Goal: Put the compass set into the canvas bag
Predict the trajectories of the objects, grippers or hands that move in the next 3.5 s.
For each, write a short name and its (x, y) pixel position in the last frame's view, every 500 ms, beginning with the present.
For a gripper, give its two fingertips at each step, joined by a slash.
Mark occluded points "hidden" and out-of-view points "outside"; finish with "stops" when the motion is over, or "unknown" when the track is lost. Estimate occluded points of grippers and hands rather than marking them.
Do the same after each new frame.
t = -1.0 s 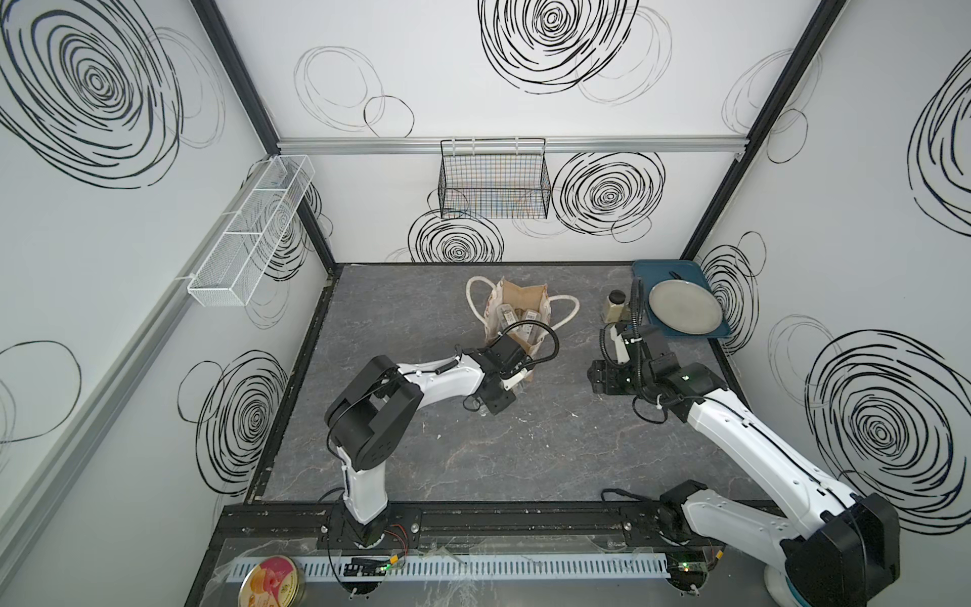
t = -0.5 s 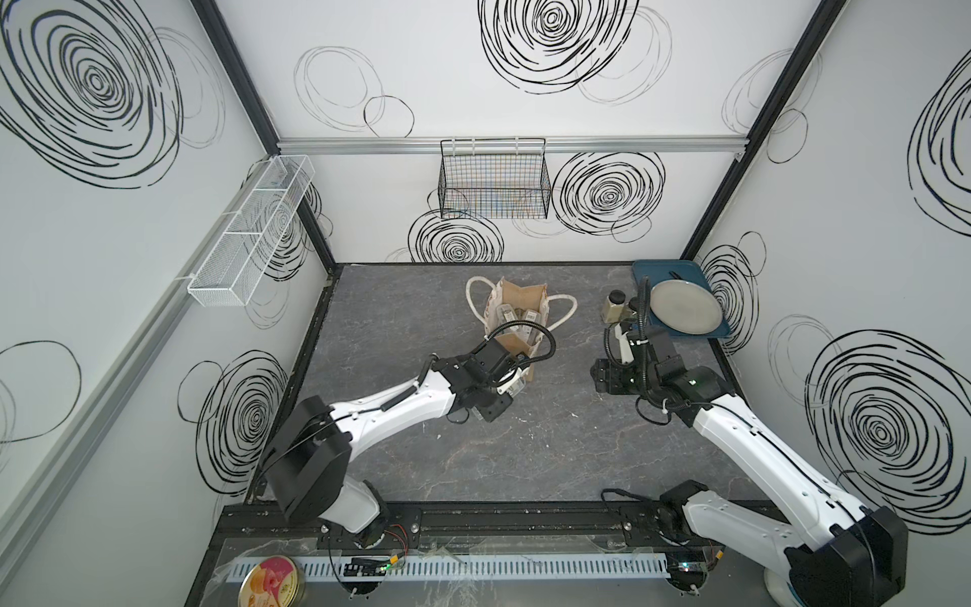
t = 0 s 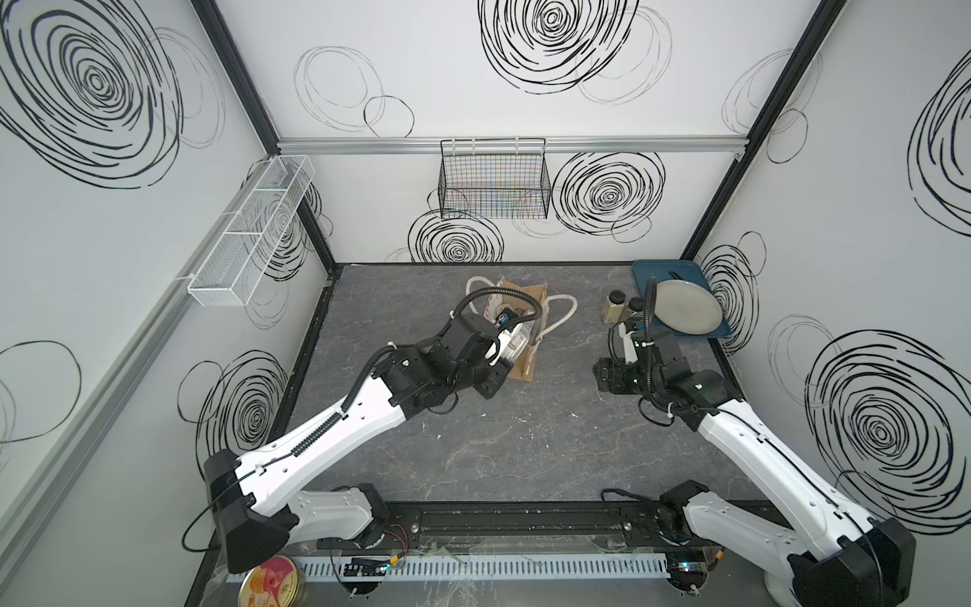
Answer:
compass set in clear case: (514, 346) (523, 316) stops
left gripper: (505, 340)/(517, 357) (514, 311)/(532, 317) (520, 317)/(537, 323) (517, 316)/(537, 322) (420, 302)/(449, 300) (353, 360)/(404, 353) (361, 356)/(408, 349) (361, 351)/(407, 344)
right gripper: (598, 363)/(598, 382) (598, 363)/(598, 382) (600, 362)/(600, 380) (605, 357)/(604, 375) (646, 343)/(672, 351) (647, 340)/(678, 346) (641, 343)/(677, 347) (637, 343)/(674, 346)

